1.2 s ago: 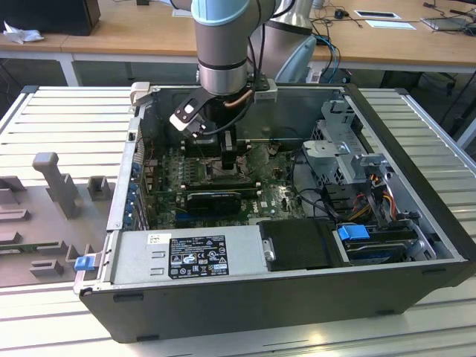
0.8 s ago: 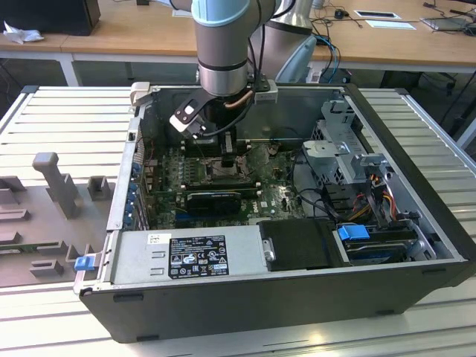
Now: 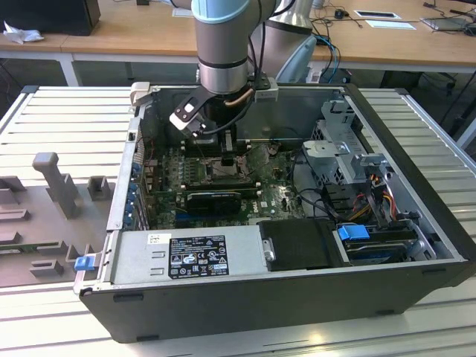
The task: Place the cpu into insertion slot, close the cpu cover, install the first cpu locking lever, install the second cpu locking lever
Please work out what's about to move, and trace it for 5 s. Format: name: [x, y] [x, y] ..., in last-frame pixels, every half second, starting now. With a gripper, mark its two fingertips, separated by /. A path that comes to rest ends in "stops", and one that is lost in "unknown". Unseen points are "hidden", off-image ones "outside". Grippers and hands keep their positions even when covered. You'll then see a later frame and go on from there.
gripper: [228, 166]/[228, 165] [230, 166]/[230, 166] [231, 165]/[231, 165] [231, 163]/[231, 163] [234, 160]/[234, 159] [237, 156]/[237, 156] [239, 155]/[239, 155] [240, 154]/[240, 154] [241, 154]/[241, 154] stops

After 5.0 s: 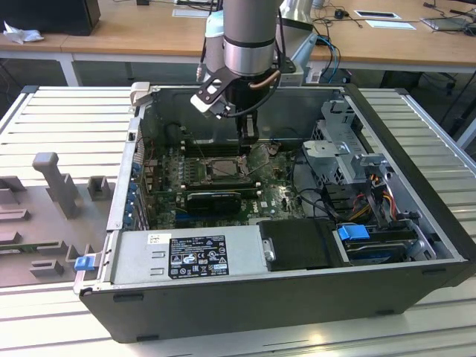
gripper: [244, 153]/[244, 153] [246, 152]/[246, 151] [251, 151]/[251, 151] [252, 150]/[252, 150] [254, 150]/[254, 150] [257, 150]/[257, 150] [261, 150]/[261, 150] [273, 150]/[273, 150] [277, 152]/[277, 152] [277, 156]/[277, 156] [275, 156]/[275, 156]

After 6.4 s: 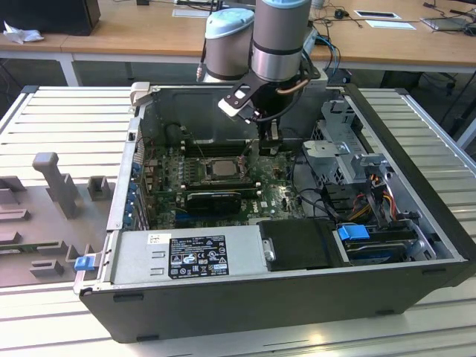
metal cpu socket cover: [249, 157] [247, 157] [245, 157] [244, 156] [242, 156] [235, 161] [228, 167] stops
gripper: [263, 156]/[263, 155] [258, 156]/[257, 155] [254, 156]/[254, 156] [252, 156]/[252, 156] [251, 156]/[251, 156] [250, 156]/[250, 156] [249, 156]/[249, 156] [248, 156]/[248, 156] [248, 156]/[248, 156] [247, 156]/[247, 156] [242, 156]/[242, 156]

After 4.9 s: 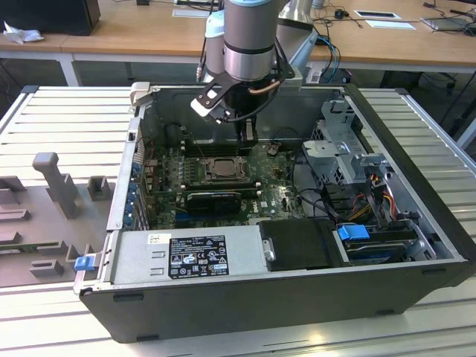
gripper: [243, 156]/[243, 156] [238, 157]/[238, 156] [233, 158]/[233, 158] [230, 158]/[230, 158] [228, 158]/[228, 158] [228, 156]/[228, 156] [228, 156]/[228, 156] [228, 155]/[228, 155] [228, 154]/[228, 154] [228, 151]/[228, 151] [229, 144]/[229, 144]

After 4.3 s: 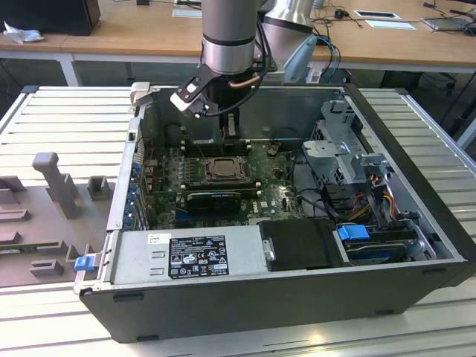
gripper: [228, 152]/[228, 152] [229, 147]/[229, 147] [229, 143]/[229, 143] stops

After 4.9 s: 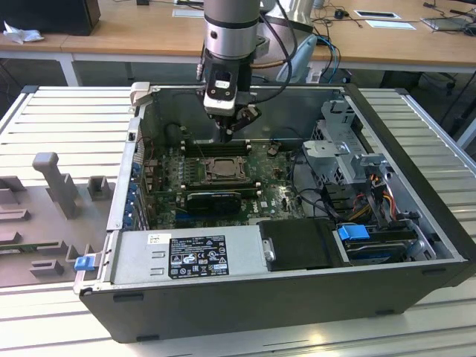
gripper: [226, 142]/[226, 142] [225, 142]/[225, 142] [225, 142]/[225, 142] [225, 142]/[224, 142] [224, 142]/[224, 142] [224, 142]/[224, 142] [225, 143]/[225, 142] [225, 143]/[225, 143] [222, 144]/[222, 144] [210, 145]/[210, 145] [196, 147]/[196, 147]

